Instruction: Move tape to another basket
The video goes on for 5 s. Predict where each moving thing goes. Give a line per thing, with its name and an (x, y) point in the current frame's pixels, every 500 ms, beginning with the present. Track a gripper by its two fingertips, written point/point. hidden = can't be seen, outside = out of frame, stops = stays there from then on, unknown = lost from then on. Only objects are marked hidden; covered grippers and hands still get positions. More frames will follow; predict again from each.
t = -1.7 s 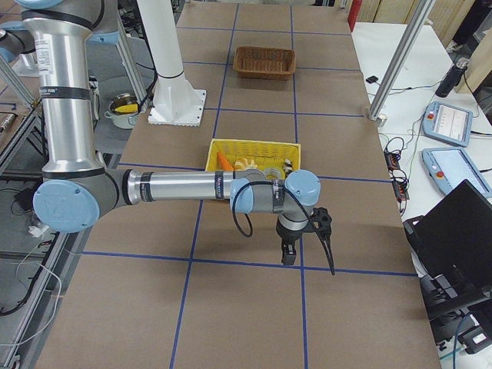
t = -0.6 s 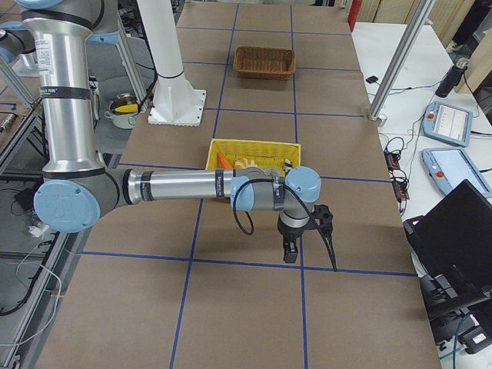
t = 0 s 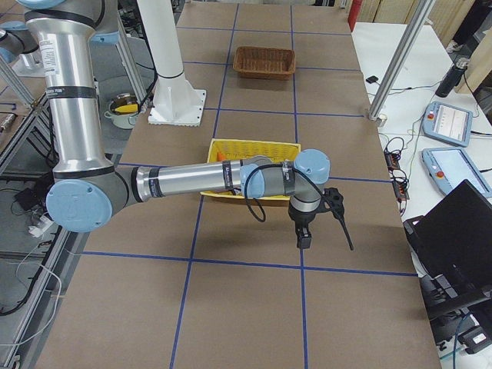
yellow tape roll: hidden hidden hidden (271, 179) (271, 179) (271, 179) (271, 179) (271, 179) (278, 175) (284, 172) (290, 151)
robot's right gripper: (295, 219)/(301, 244) (308, 193)/(319, 214) (298, 184)/(312, 202) (288, 170)/(302, 187) (281, 166)/(293, 183) (275, 171)/(286, 187) (273, 175)/(283, 191) (271, 179)/(281, 194) (274, 184)/(278, 190) (279, 178)/(282, 182) (289, 156)/(291, 160)

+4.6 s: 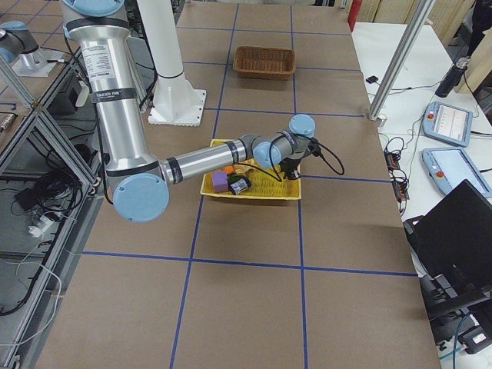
yellow tape roll: (286, 171) (291, 144) (297, 118) (296, 93) (287, 71) (277, 49) (261, 36) (253, 32) (251, 32) stops
robot's left gripper: outside outside outside (289, 2)/(290, 3) (289, 8)/(287, 6) (286, 10)/(285, 2) (274, 19)/(276, 1) (264, 22)/(268, 2) (252, 29)/(257, 8) (248, 31)/(253, 11) (247, 34)/(253, 14)
robot's right gripper: (282, 173)/(285, 177) (292, 148)/(294, 153) (298, 115)/(299, 120) (296, 96)/(297, 101) (290, 76)/(290, 81) (279, 60)/(279, 65) (263, 46)/(263, 51) (253, 41)/(253, 46) (253, 44)/(254, 49) stops

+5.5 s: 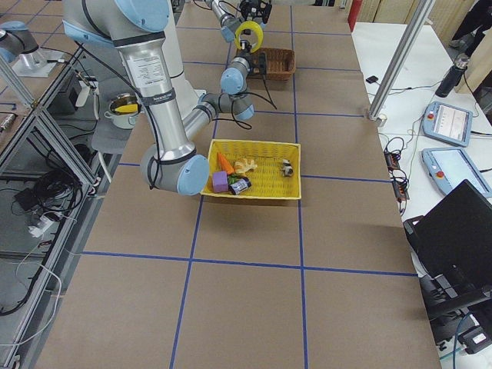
yellow tape roll: (248, 37) (247, 37) (247, 38) (248, 38) (258, 37) (276, 36) (279, 41) (279, 46) (278, 52) (276, 57) (273, 63)
robot's left gripper: (247, 34)/(251, 17) (247, 33)/(251, 19) (248, 30)/(249, 25) (248, 31)/(249, 26) (262, 30)/(263, 26) (279, 32)/(279, 30) (280, 39)/(280, 38) (280, 43)/(279, 44) (275, 52)/(275, 53) (273, 54)/(272, 57) (273, 42)/(269, 49)
robot's right gripper: (250, 46)/(250, 51) (248, 47)/(249, 51) (247, 44)/(248, 55) (247, 39)/(249, 59) (270, 50)/(273, 72) (304, 77)/(312, 97) (316, 111)/(327, 127) (314, 127)/(325, 144) (309, 134)/(321, 151) stops

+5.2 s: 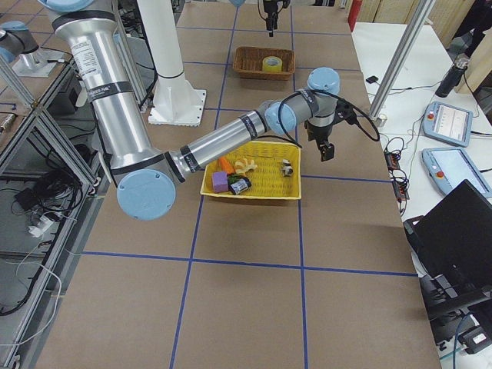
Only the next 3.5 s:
robot's left gripper: (274, 30)/(270, 37) (276, 5)/(272, 14) outside outside stops
robot's right gripper: (311, 141)/(323, 159) (306, 160)/(318, 181) (288, 187)/(295, 211) (285, 205)/(292, 229) (280, 220)/(285, 247) stops

